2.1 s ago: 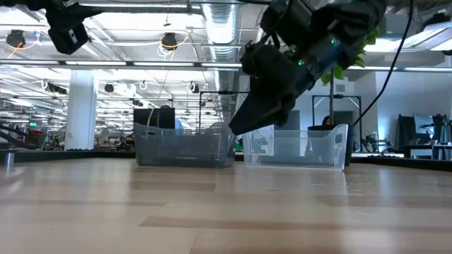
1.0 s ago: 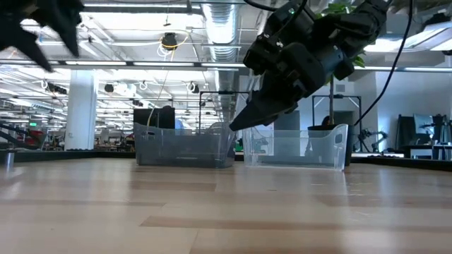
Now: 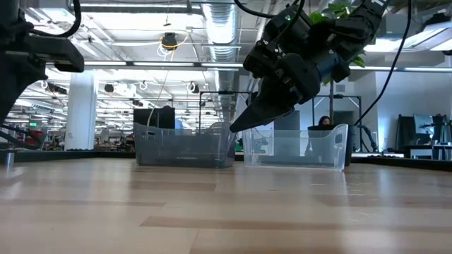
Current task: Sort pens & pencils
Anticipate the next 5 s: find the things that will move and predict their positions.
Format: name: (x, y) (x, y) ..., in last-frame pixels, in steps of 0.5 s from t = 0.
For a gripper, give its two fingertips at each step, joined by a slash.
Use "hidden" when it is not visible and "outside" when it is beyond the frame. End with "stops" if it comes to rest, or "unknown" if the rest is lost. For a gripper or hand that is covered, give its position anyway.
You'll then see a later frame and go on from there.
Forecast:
robot's right gripper: (234, 126)/(230, 130) (239, 134)/(234, 137) (239, 134)/(234, 137) (241, 136)/(236, 140) (244, 139)/(239, 142) stops

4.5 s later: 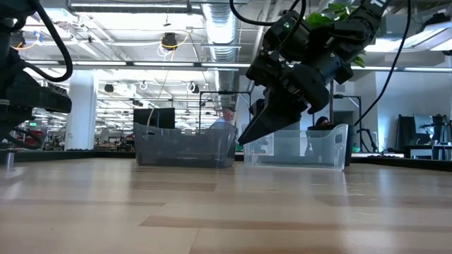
red pencil: hidden hidden (10, 168) (31, 169) (48, 170) (79, 161) (113, 149) (165, 125) (222, 82) (248, 74) (267, 75)
robot's left gripper: outside outside outside outside outside (7, 179)/(5, 180) (77, 159)/(76, 160) (121, 143)/(120, 143) (196, 93)/(195, 94) (244, 55)/(244, 55) (255, 51)/(255, 51)
robot's right gripper: (244, 139)/(239, 142) (246, 141)/(240, 144) (246, 141)/(240, 144) (246, 141)/(240, 144) (246, 141)/(240, 144) (233, 111)/(226, 118) (224, 65)/(215, 80) (240, 14)/(231, 36) (305, 18)/(293, 38) (349, 51)/(337, 69) (351, 53)/(338, 71)

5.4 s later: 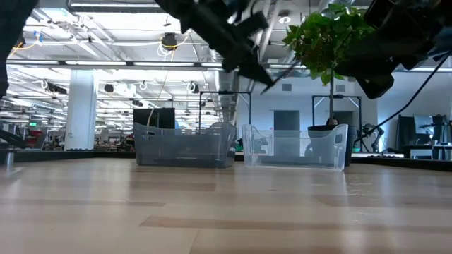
red pencil: (281, 76) (291, 108) (291, 126) (289, 131) (288, 131) (288, 132) (287, 133) (282, 141) (277, 149) (273, 157) (276, 151)
clear plastic bin: (295, 147) (293, 148) (287, 149) (285, 149) (285, 149) (284, 149) (282, 149) (279, 149) stops
robot's left gripper: (272, 85)/(272, 86) (263, 123)/(262, 124) (260, 135)/(259, 135) (256, 134)/(256, 135) (254, 135)/(254, 136) (251, 137)/(250, 138) (255, 137)/(254, 138) (258, 144)/(257, 145) (253, 151)/(252, 152) (252, 151)/(251, 152) (260, 136)/(259, 137)
robot's right gripper: (345, 54)/(335, 72) (356, 49)/(343, 68) (357, 45)/(344, 66) (357, 45)/(344, 66) (357, 45)/(345, 66) (357, 45)/(345, 67) (357, 45)/(345, 67) (357, 45)/(345, 66) (362, 42)/(349, 65) (361, 43)/(348, 65) (362, 46)/(349, 68)

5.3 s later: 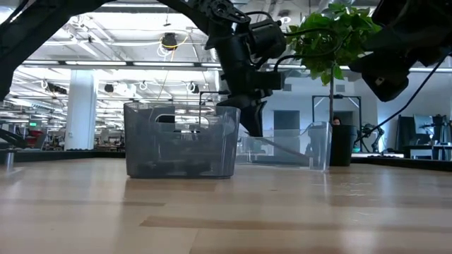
red pencil: (278, 147) (277, 157) (276, 163) stops
gray plastic bin: (181, 141) (181, 141) (181, 141) (181, 141) (181, 141) (181, 141) (181, 141) (181, 141) (174, 142) (170, 144) (170, 144)
robot's left gripper: (259, 137)/(259, 138) (260, 137)/(259, 138) (257, 108)/(255, 112) (222, 39)/(224, 37) (183, 47)/(185, 44) (158, 55)/(161, 49) (185, 48)/(185, 34) (174, 104)/(174, 93) (147, 133)/(148, 129) (130, 135)/(134, 135) (115, 122)/(120, 123)
robot's right gripper: (363, 48)/(350, 69) (364, 53)/(351, 73) (365, 55)/(351, 75) (368, 68)/(353, 84) (354, 76)/(342, 89) (345, 78)/(336, 91) (340, 78)/(331, 91) (340, 76)/(331, 89) (340, 76)/(331, 90) (340, 78)/(332, 91) (342, 82)/(333, 94)

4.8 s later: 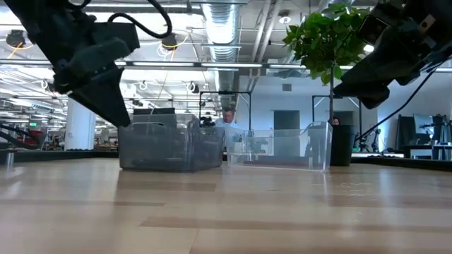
robot's left gripper: (123, 123)/(128, 123) (102, 111)/(105, 107) (26, 67)/(25, 50) outside outside outside outside outside outside outside outside
robot's right gripper: (341, 81)/(333, 94) (343, 86)/(335, 98) (343, 86)/(334, 98) (339, 87)/(332, 98) (337, 86)/(330, 98) (337, 86)/(330, 98) (337, 86)/(330, 98) (334, 78)/(327, 91) stops

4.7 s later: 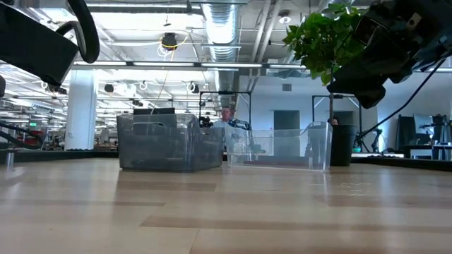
dark pencil: hidden hidden hidden (36, 133) (143, 88) (221, 84) (266, 89) (278, 111) (269, 133) (269, 135) (270, 148)
robot's left gripper: outside outside outside (71, 127)/(70, 127) (191, 79)/(191, 79) (259, 65)/(258, 66) (290, 68)/(290, 68) (302, 95)/(302, 95) (298, 125)/(298, 125) (296, 124)/(295, 125) (294, 120)/(293, 124)
robot's right gripper: (333, 77)/(327, 90) (333, 77)/(327, 90) (333, 77)/(327, 90) (333, 79)/(327, 93) (335, 87)/(332, 101) (350, 101)/(350, 113) (352, 109)/(354, 120) (351, 114)/(354, 124) stops

